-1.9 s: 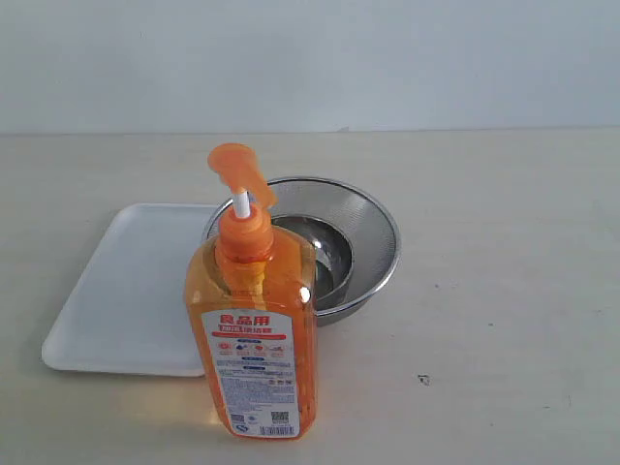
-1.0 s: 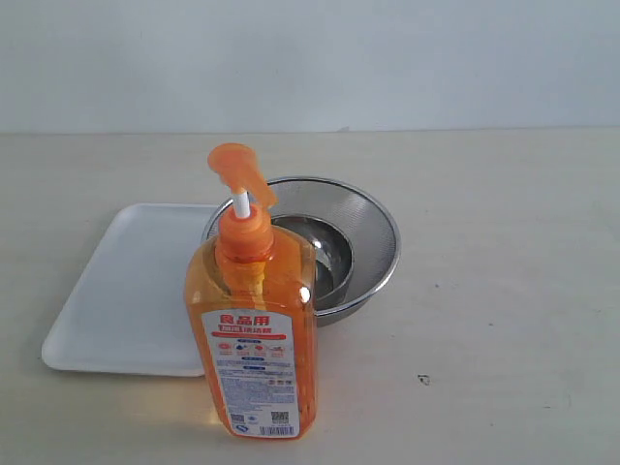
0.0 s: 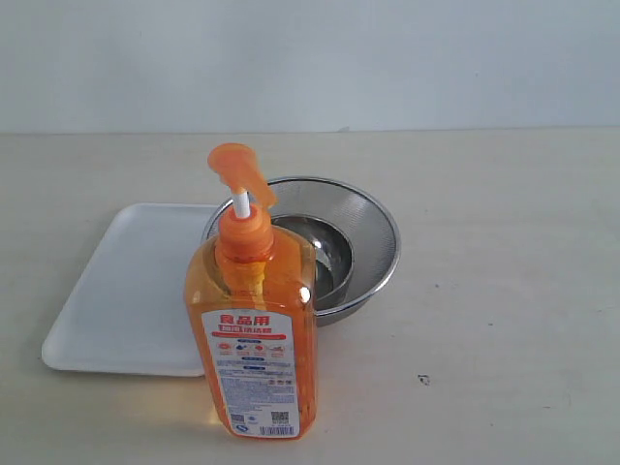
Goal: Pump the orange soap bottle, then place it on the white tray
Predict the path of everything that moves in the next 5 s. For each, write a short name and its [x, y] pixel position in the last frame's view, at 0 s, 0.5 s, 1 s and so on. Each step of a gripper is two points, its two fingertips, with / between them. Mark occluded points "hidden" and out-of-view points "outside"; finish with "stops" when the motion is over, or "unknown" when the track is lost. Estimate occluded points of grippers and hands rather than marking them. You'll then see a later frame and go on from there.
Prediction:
orange soap pump bottle: [253, 314] [253, 314] [253, 314] [253, 314] [253, 314] [253, 314] [253, 314] [252, 315] [245, 315] [235, 319] [227, 254]
robot's right gripper: outside outside [418, 173]/[418, 173] [398, 208]/[398, 208] [334, 290]/[336, 286] [307, 327]/[364, 203] [289, 375]/[333, 266] [239, 350]/[290, 247] [195, 373]/[245, 273] [204, 351]/[239, 293] [189, 307]/[228, 237]

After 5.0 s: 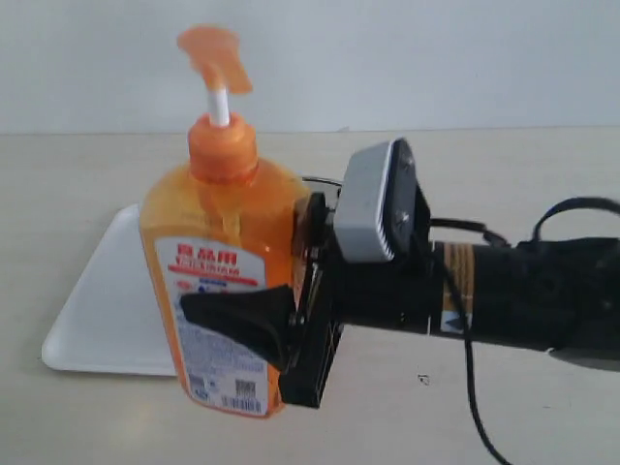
orange soap pump bottle: [227, 254] [448, 58] [534, 111] [469, 208] [460, 207] [462, 207] [460, 207] [460, 206] [458, 202] [457, 201] [452, 202]
robot's left gripper: outside outside outside outside outside outside outside [101, 27]/[104, 25] [469, 76]/[472, 76] [430, 91]/[434, 91] [377, 10]/[380, 10]
robot's right gripper: [189, 307]/[228, 237] [383, 54]/[464, 14] [488, 109]/[571, 97] [427, 203]/[492, 191] [419, 202]/[483, 189] [420, 201]/[483, 190] [419, 202]/[483, 189] [420, 203]/[483, 188] [418, 200]/[481, 176] [419, 200]/[481, 175] [418, 205]/[478, 176]

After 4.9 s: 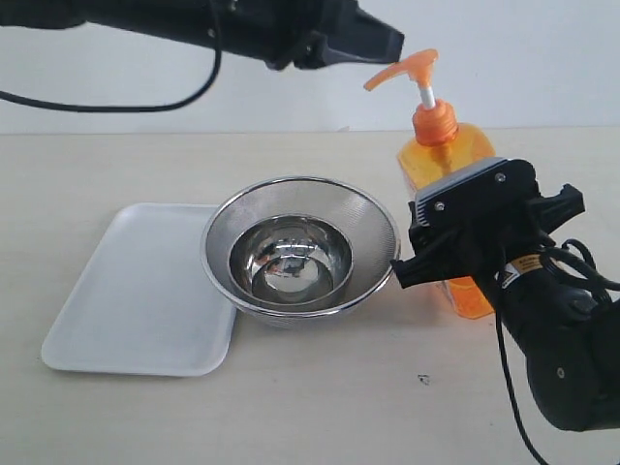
orange soap pump bottle: [454, 201] [443, 205] [439, 208] [437, 209] [440, 209] [442, 210] [443, 212] [433, 210] [426, 208] [428, 208] [434, 212]
robot's left gripper: [397, 41]/[400, 41] [358, 45]/[361, 45] [356, 70]/[359, 70] [369, 82]/[372, 82] [363, 97]/[366, 97] [368, 112]/[371, 112] [362, 118]/[365, 118] [331, 55]/[334, 56] [350, 90]/[353, 90] [356, 94]/[359, 94] [356, 107]/[359, 107]
robot's right gripper: [418, 203]/[479, 175] [411, 215]/[465, 176] [407, 219]/[459, 178] [404, 221]/[456, 179] [403, 221]/[454, 179] [407, 220]/[458, 178] [408, 220]/[460, 179] [385, 216]/[437, 173] stops

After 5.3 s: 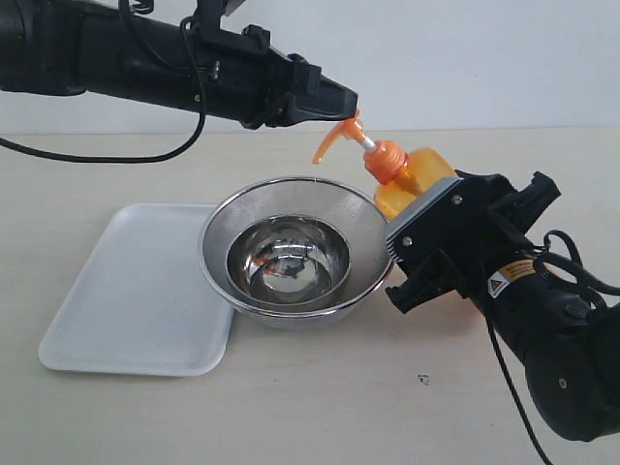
orange soap pump bottle: [438, 214] [435, 215] [426, 210] [454, 177] [481, 143] [444, 104] [150, 44] [96, 154] [104, 195] [108, 209] [110, 214]
robot's left gripper: [358, 121]/[361, 121] [353, 113]/[356, 113] outside [134, 78]/[137, 79] outside outside outside outside outside outside outside
robot's right gripper: [393, 222]/[445, 179] [393, 222]/[445, 179] [382, 211]/[438, 171] [426, 186]/[493, 166] [435, 182]/[503, 167] [447, 46]/[531, 30] outside [25, 120]/[104, 100] [65, 185]/[132, 163] [41, 186]/[144, 150] [39, 156]/[148, 126]

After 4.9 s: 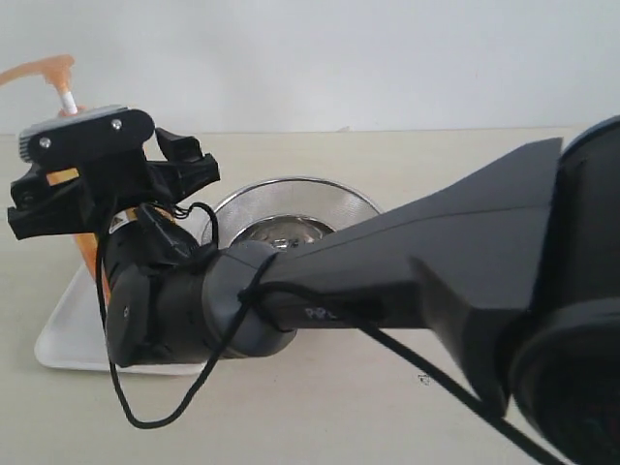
robot's right gripper: [48, 163]/[155, 135] outside/[113, 116] outside/[109, 127] [59, 213]/[109, 190] [131, 185]/[184, 163] [187, 209]/[237, 184] [186, 209]/[237, 185] [180, 80]/[237, 63] [272, 83]/[319, 71] [463, 107]/[505, 102] outside

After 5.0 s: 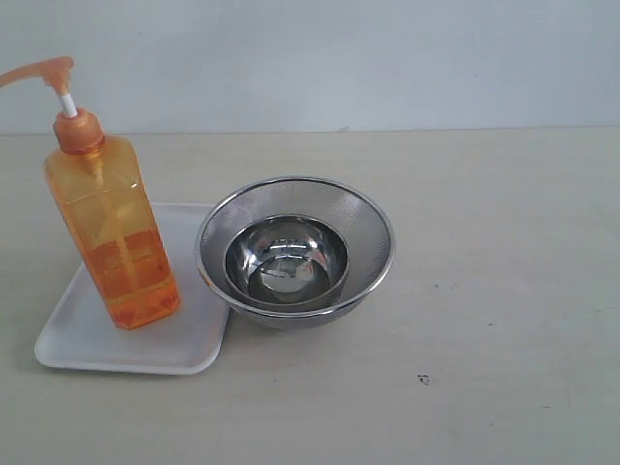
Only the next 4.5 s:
robot's left gripper: outside outside outside outside outside outside outside outside outside/[39, 172] [5, 193]/[82, 197]

